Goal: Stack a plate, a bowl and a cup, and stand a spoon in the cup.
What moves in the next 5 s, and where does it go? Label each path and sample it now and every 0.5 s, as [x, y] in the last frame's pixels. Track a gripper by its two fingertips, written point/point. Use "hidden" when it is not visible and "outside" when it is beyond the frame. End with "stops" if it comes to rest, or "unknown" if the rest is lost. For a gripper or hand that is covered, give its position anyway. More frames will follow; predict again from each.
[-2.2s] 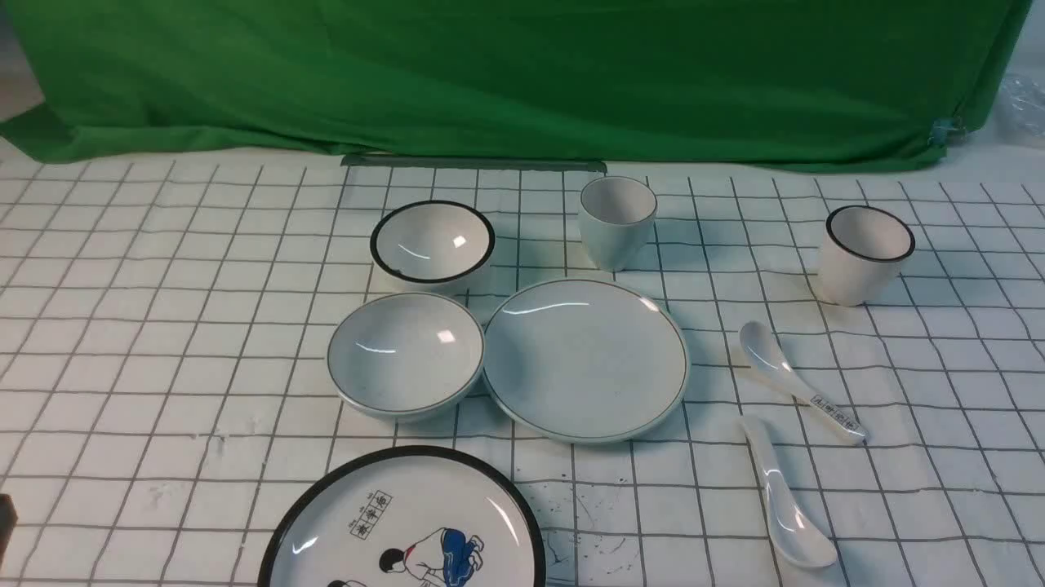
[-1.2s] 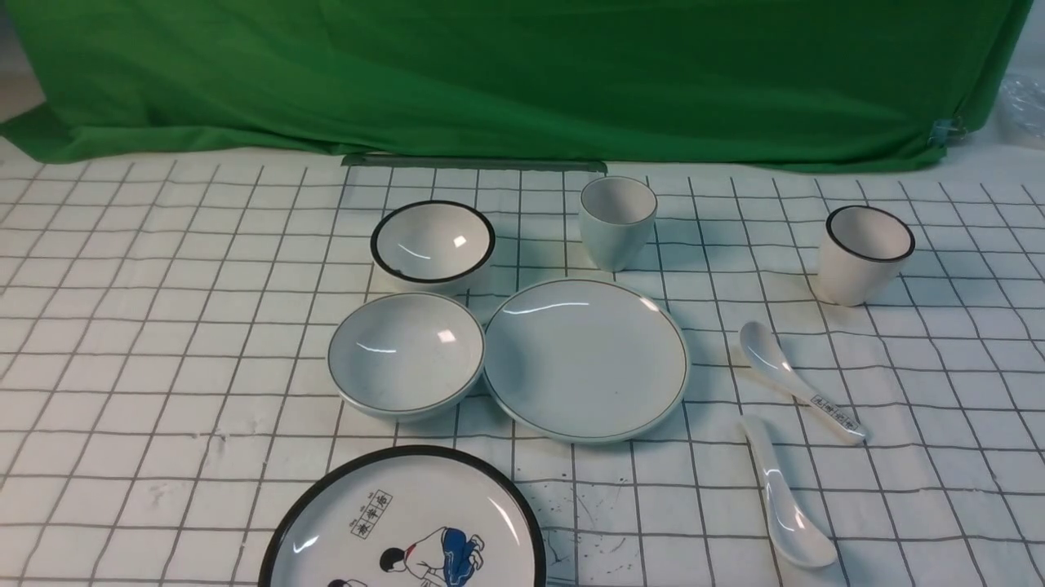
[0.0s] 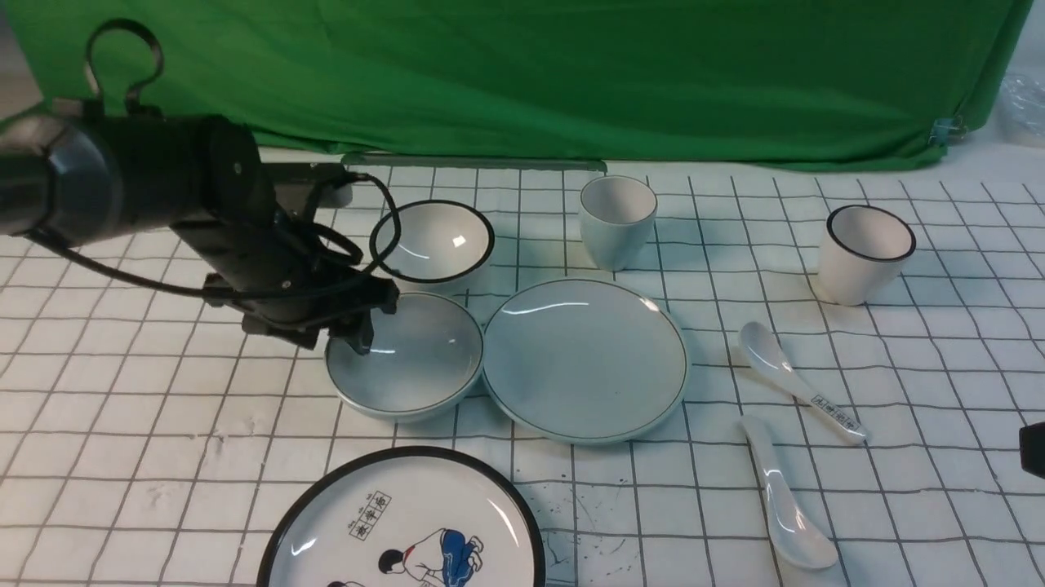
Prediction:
pale shallow bowl with thin rim: [407, 357] [432, 342] [546, 294] [588, 340] stops
plain pale cup: [617, 222] [617, 222] [617, 222] [617, 222] [617, 222] [634, 191] [651, 178] [606, 284] [588, 320] stops
plain white ceramic spoon: [785, 497] [785, 497] [785, 497] [785, 497] [785, 497] [785, 497] [785, 497] [785, 497] [785, 497] [785, 497] [807, 500]
robot's left gripper: [322, 330]/[364, 332] [339, 357]/[349, 357] [508, 281]/[514, 280] [531, 334]/[539, 334] [489, 314]/[535, 314] [418, 188]/[418, 188] [233, 124]/[233, 124] [210, 226]/[210, 226] [235, 220]/[235, 220] [244, 234]/[244, 234] [258, 317]/[258, 317]
robot's right gripper: [1029, 440]/[1033, 440] [1025, 407]/[1031, 407] [1008, 372]/[1016, 372] [889, 196]/[913, 194] [663, 155]/[710, 153] [646, 204]/[656, 204] [677, 156]/[686, 154] [605, 285]/[614, 281] [599, 306]/[642, 286] [790, 311]/[853, 284] [742, 445]/[788, 434]

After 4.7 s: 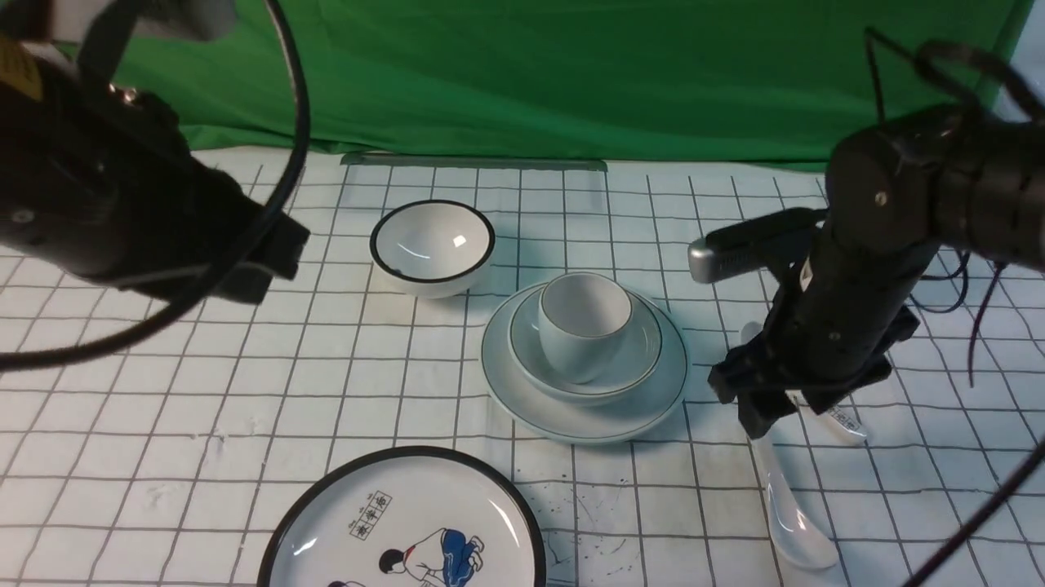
plain white ceramic spoon: [785, 497] [821, 502] [616, 152] [578, 222] [577, 250] [576, 272] stops
robot's left gripper: [257, 272]/[258, 272] [248, 314]/[248, 314] [202, 268]/[202, 269] [131, 236]/[131, 236] [108, 221]/[109, 222] [101, 218]/[102, 218] outside outside outside [116, 525]/[116, 526] [6, 511]/[6, 511]
robot's right gripper: [750, 418]/[807, 396] [760, 439]/[780, 434] [610, 58]/[636, 54] [569, 139]/[592, 133] [565, 172]/[589, 163] [568, 182]/[595, 172] outside outside outside outside outside

